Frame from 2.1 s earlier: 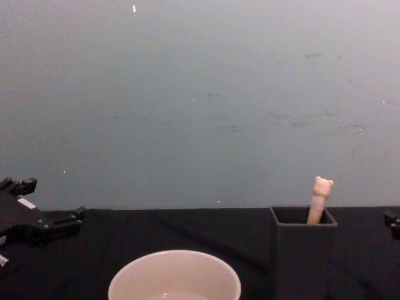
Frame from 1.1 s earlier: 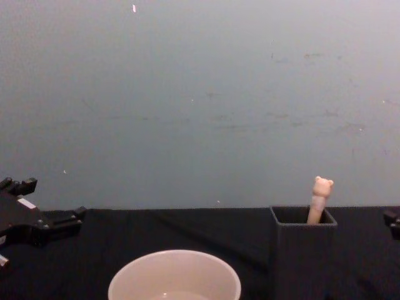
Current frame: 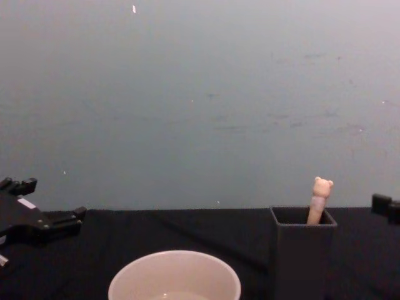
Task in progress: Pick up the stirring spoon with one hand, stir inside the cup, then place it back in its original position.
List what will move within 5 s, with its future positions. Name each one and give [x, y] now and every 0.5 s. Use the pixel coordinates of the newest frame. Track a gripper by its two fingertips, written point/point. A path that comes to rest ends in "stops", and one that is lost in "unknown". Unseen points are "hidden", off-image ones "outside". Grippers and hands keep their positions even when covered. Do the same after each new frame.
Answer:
spoon with bear-shaped handle: [309, 238] [309, 238] [309, 238] [309, 238] [309, 238] [311, 237] [312, 236] [311, 237] [312, 209] [316, 143] [290, 109]
robot's right gripper: [378, 202]/outside [334, 203]/[371, 187] [303, 200]/[338, 188] [298, 198]/[335, 188] [299, 197]/[335, 188] [305, 195]/[327, 189] [314, 193]/[322, 191] [313, 194]/[321, 192] [319, 160]/[326, 158] [334, 81]/[342, 80] [302, 53]/[310, 54]

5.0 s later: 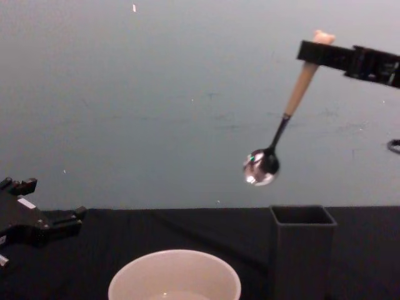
spoon with bear-shaped handle: [290, 109] [241, 174] [215, 216] [184, 241] [191, 233] [197, 225] [204, 256] [176, 267] [169, 248] [200, 251] [184, 271]
robot's right gripper: [302, 53]/[310, 54] [245, 115]/[253, 113] [216, 155]/[224, 151] [180, 182]/[189, 176] [156, 180]/[166, 174] [182, 170]/[191, 165] [203, 193]/[212, 188] [169, 210]/[179, 203] [162, 195]/[172, 190] [194, 194]/[203, 189] [177, 210]/[186, 204]

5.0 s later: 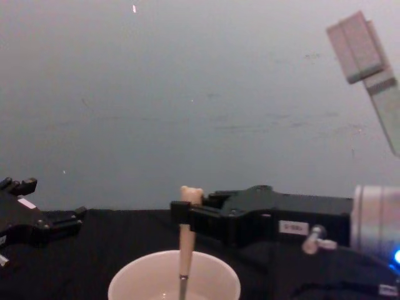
spoon with bear-shaped handle: [184, 271] [188, 267] [192, 264] [196, 260] [171, 257] [177, 239] [197, 240] [201, 219] [236, 166] [299, 114] [329, 125]
robot's right gripper: [177, 210]/[186, 204] [158, 202]/[168, 197] [182, 198]/[191, 193] [197, 207]/[205, 201] [174, 202]/[183, 196] [177, 188]/[187, 183] [199, 187]/[208, 182] [204, 163]/[213, 160] [253, 106]/[262, 107] [320, 60]/[328, 63] [348, 70]/[356, 73]

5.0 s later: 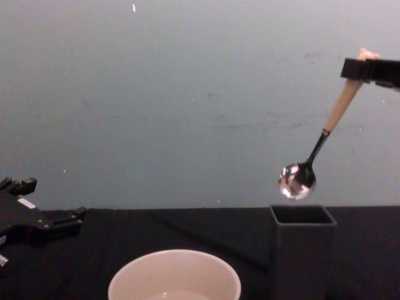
spoon with bear-shaped handle: [329, 125] [322, 160] [315, 194] [311, 224] [310, 239] [309, 239] stops
robot's right gripper: [348, 70]/[356, 73] [337, 110]/[345, 111] [323, 148]/[331, 148] [318, 180]/[327, 179] [316, 199]/[325, 198] [317, 199]/[325, 198] [308, 199]/[330, 197] [302, 194]/[340, 191] [340, 133]/[387, 135] [359, 228]/outside [358, 243]/outside

